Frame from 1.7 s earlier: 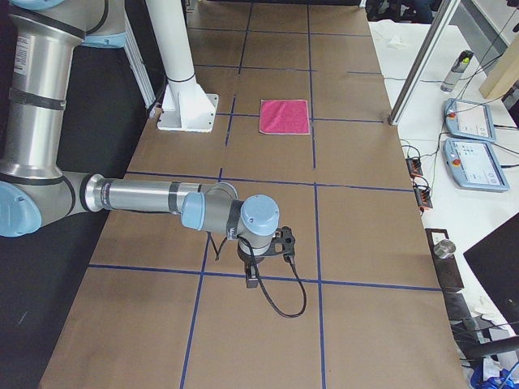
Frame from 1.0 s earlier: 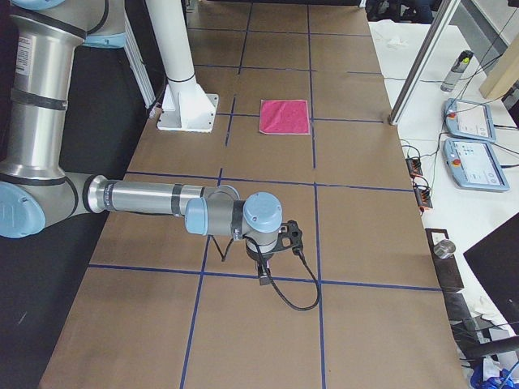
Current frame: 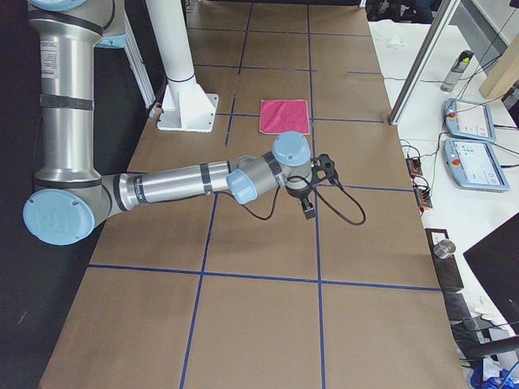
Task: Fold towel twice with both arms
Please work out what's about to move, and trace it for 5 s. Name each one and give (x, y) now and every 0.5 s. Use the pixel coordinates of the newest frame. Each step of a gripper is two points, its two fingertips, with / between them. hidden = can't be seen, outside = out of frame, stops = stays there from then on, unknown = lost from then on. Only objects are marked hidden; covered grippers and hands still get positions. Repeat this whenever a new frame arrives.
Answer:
robot's left gripper: outside/(298, 3) (297, 22)/(292, 26) (288, 44)/(287, 50) (274, 70)/(274, 75) (267, 77)/(267, 82) stops
robot's right gripper: (298, 177)/(307, 201) (292, 139)/(295, 161) (282, 123)/(279, 141) (271, 118)/(266, 133) (266, 119)/(261, 130) (263, 124)/(258, 134) (262, 126)/(258, 134) (262, 127)/(259, 133) (262, 129)/(259, 134) stops

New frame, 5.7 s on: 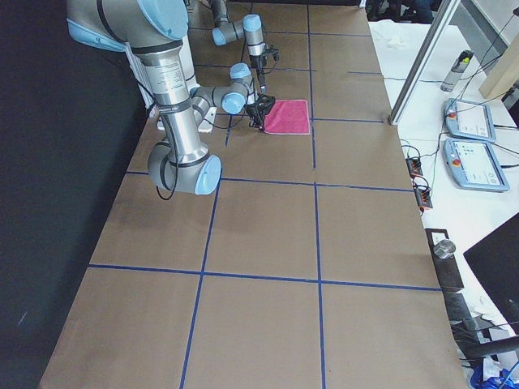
robot's left gripper: (263, 88)/(264, 94) (264, 95)/(265, 100) (265, 98)/(266, 103) (265, 99)/(266, 103) (265, 99)/(266, 104) (263, 100)/(263, 105) (262, 101)/(262, 105) (262, 103)/(262, 104) (262, 103)/(262, 103) (263, 97)/(263, 97) (260, 84)/(260, 84)
robot's right gripper: (263, 130)/(263, 130) (263, 130)/(263, 130) (263, 130)/(263, 131) (263, 131)/(263, 131) (263, 131)/(263, 131) (263, 131)/(263, 131) (263, 131)/(263, 131) (264, 131)/(263, 131) (264, 131)/(264, 131) (264, 128)/(264, 128) (260, 114)/(260, 114)

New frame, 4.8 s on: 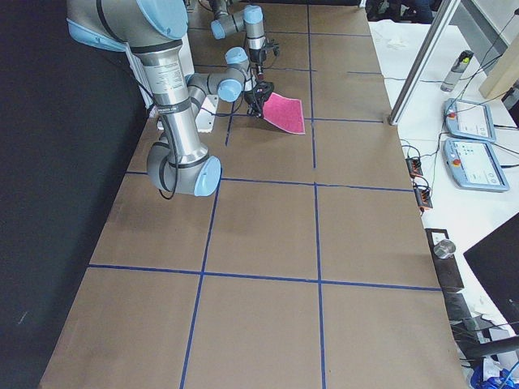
robot's left gripper: (262, 89)/(262, 89) (259, 80)/(259, 80) (266, 82)/(266, 82) (276, 87)/(276, 87) (284, 91)/(284, 92) (288, 93)/(288, 93) (293, 92)/(293, 94) (295, 84)/(296, 93) (284, 85)/(284, 93) (274, 94)/(275, 100) (273, 97)/(274, 102)
robot's right gripper: (262, 119)/(262, 119) (257, 111)/(257, 111) (258, 118)/(258, 118) (268, 118)/(268, 118) (281, 122)/(281, 122) (287, 124)/(287, 124) (293, 124)/(291, 129) (300, 119)/(296, 133) (306, 125)/(306, 140) (304, 134)/(306, 150) (302, 135)/(304, 151)

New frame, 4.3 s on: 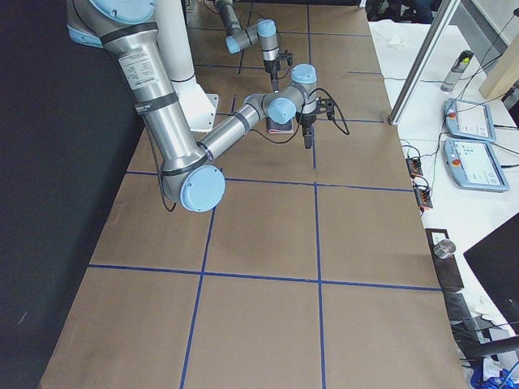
robot's left gripper: (277, 90)/(277, 98) (273, 97)/(274, 101) (273, 98)/(274, 102) (272, 98)/(273, 103) (271, 99)/(272, 103) (271, 101)/(272, 102) (271, 101)/(271, 101) (272, 103)/(273, 103) (278, 112)/(278, 112) (278, 121)/(278, 122) (277, 126)/(278, 127)
robot's right gripper: (306, 131)/(308, 147) (302, 135)/(304, 151) (302, 135)/(304, 152) (302, 135)/(304, 152) (302, 135)/(305, 151) (302, 135)/(305, 151) (302, 135)/(304, 152) (302, 135)/(304, 152) (302, 139)/(305, 156) (302, 144)/(305, 162) (303, 145)/(305, 162)

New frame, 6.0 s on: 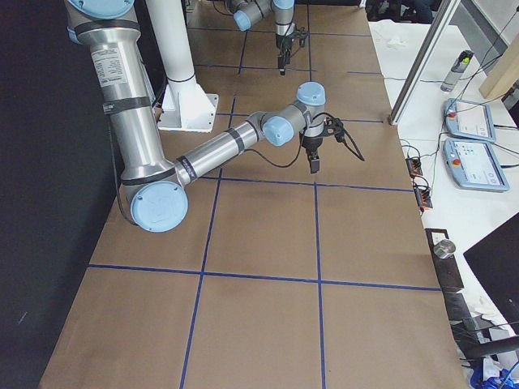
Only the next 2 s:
robot's left gripper: (287, 67)/(283, 77) (301, 24)/(292, 32) outside/(290, 6) outside/(283, 4) outside/(279, 5)
robot's right gripper: (308, 154)/(313, 172) (301, 191)/(310, 213) (274, 237)/(280, 263) (254, 264)/(255, 293) (254, 261)/(254, 290)

